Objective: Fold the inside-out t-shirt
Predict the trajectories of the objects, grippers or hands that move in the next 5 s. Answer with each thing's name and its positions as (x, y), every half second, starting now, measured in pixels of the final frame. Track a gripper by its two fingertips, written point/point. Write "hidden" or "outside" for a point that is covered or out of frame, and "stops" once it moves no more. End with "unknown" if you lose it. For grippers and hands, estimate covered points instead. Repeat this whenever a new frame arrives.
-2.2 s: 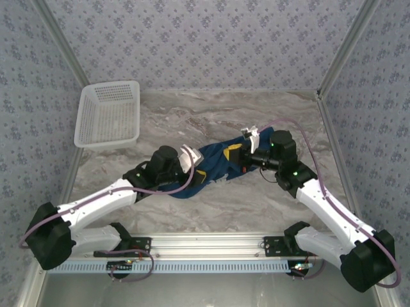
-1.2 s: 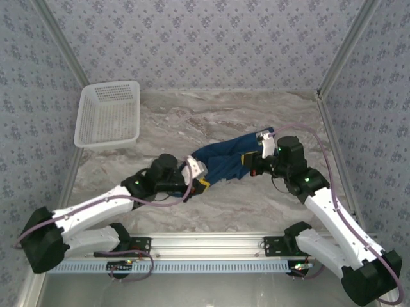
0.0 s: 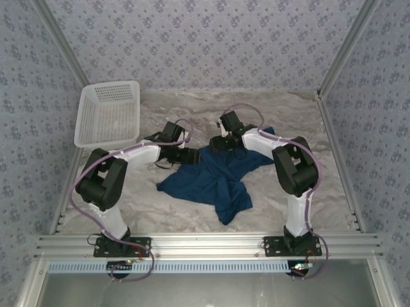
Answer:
blue t-shirt: (219, 174) (217, 171) (209, 130) (208, 153) (207, 168) (208, 168) (211, 168) (215, 168) stops
robot's left gripper: (184, 159)/(197, 159) (190, 164)/(190, 164) (175, 108)/(175, 108) (183, 186)/(191, 191) (164, 162)/(179, 162) (168, 186)/(176, 185) (177, 178)/(177, 178) (177, 179)/(177, 179) (175, 182)/(175, 182) (180, 171)/(192, 176) (206, 165)/(206, 165)
robot's right gripper: (215, 146)/(229, 144) (221, 143)/(221, 143) (233, 95)/(234, 95) (245, 164)/(253, 163) (209, 161)/(221, 157) (218, 161)/(218, 161) (253, 147)/(262, 146) (192, 186)/(203, 178) (207, 165)/(207, 165) (206, 167)/(207, 167) (221, 166)/(222, 166)

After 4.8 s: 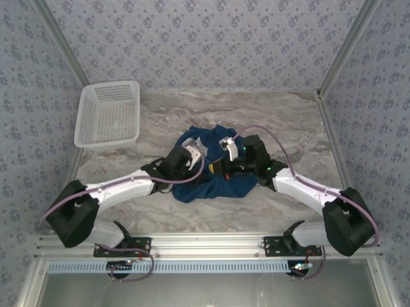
robot's left gripper: (190, 166)/(201, 173) (210, 165)/(211, 165) (211, 166)/(211, 166) (210, 166)/(210, 166) (209, 165)/(209, 165) (195, 157)/(197, 157) (192, 159)/(202, 165) (209, 164)/(209, 164) (210, 152)/(210, 152) (211, 155)/(211, 155) (194, 154)/(201, 157)
robot's right gripper: (210, 167)/(210, 166) (223, 169)/(231, 165) (214, 181)/(222, 175) (212, 181)/(217, 178) (213, 171)/(214, 171) (214, 165)/(215, 165) (214, 156)/(214, 155) (215, 155)/(215, 155) (223, 157)/(231, 151) (209, 165)/(214, 157) (221, 151)/(221, 151)

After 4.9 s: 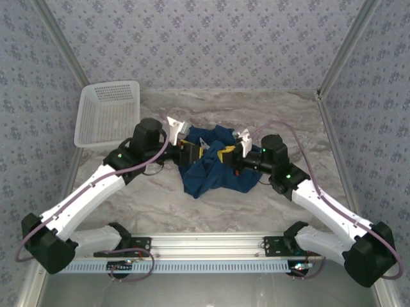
robot's left gripper: (195, 148)/(202, 150) (204, 159)/(212, 163) (208, 151)/(208, 151) (198, 147)/(198, 147) (186, 157)/(197, 161) (193, 149)/(210, 159) (207, 146)/(207, 146) (207, 150)/(207, 150) (201, 153)/(201, 153) (203, 156)/(203, 156) (203, 156)/(203, 156)
robot's right gripper: (218, 153)/(219, 153) (222, 150)/(223, 150) (231, 149)/(231, 149) (229, 153)/(229, 152) (221, 152)/(221, 152) (220, 152)/(221, 151) (224, 156)/(224, 155) (227, 156)/(227, 156) (232, 155)/(235, 155) (223, 170)/(232, 161) (216, 176)/(222, 167)

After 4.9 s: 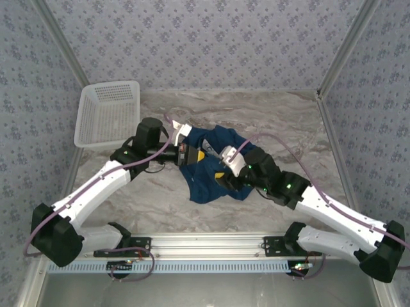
robot's left gripper: (203, 155)/(203, 155) (203, 156)/(203, 156) (197, 148)/(197, 148) (191, 165)/(204, 170) (196, 158)/(209, 163) (198, 156)/(201, 157) (189, 154)/(190, 154) (193, 157)/(193, 157) (188, 159)/(188, 159) (192, 164)/(192, 164) (193, 163)/(193, 163)
robot's right gripper: (217, 174)/(225, 163) (216, 172)/(221, 163) (226, 157)/(227, 156) (220, 153)/(220, 153) (220, 152)/(220, 152) (223, 152)/(223, 152) (233, 152)/(233, 152) (233, 153)/(233, 153) (227, 156)/(227, 156) (229, 154)/(232, 154) (221, 164)/(229, 162)

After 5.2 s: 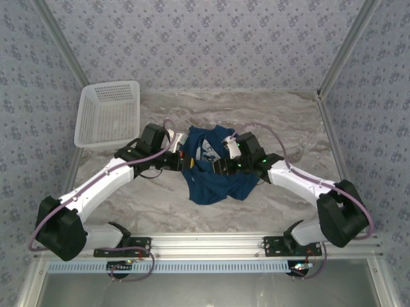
robot's left gripper: (192, 163)/(192, 163) (191, 163)/(191, 163) (192, 164)/(192, 164) (206, 161)/(206, 161) (210, 157)/(210, 157) (210, 147)/(218, 147) (221, 149)/(229, 152) (221, 154)/(228, 155) (226, 154)/(227, 154) (226, 146)/(226, 146) (197, 143)/(197, 143)
robot's right gripper: (215, 166)/(223, 164) (218, 164)/(219, 164) (230, 159)/(230, 159) (241, 144)/(242, 144) (249, 147)/(249, 147) (252, 152)/(253, 152) (253, 150)/(253, 150) (253, 150)/(254, 150) (253, 149)/(253, 149) (252, 149)/(253, 149) (230, 141)/(232, 141)

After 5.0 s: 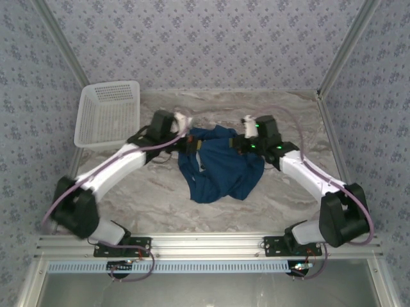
blue t-shirt: (220, 163) (208, 164) (205, 163) (203, 161) (202, 161) (202, 161) (203, 161) (203, 161) (202, 157) (206, 113) (183, 122)
robot's left gripper: (199, 143)/(199, 143) (154, 151)/(154, 151) (155, 152)/(155, 152) (128, 138)/(128, 138) (129, 142)/(129, 142) (133, 146)/(133, 146) (134, 146)/(134, 146) (134, 146)/(134, 146) (128, 139)/(128, 139) (62, 80)/(62, 80) (6, 47)/(6, 47)
robot's right gripper: (231, 141)/(233, 141) (236, 138)/(246, 138) (237, 157)/(248, 156) (269, 149)/(270, 149) (253, 159)/(263, 161) (241, 168)/(248, 166) (246, 164)/(251, 162) (254, 158)/(255, 158) (273, 121)/(273, 122) (315, 71)/(315, 71) (347, 77)/(348, 77)

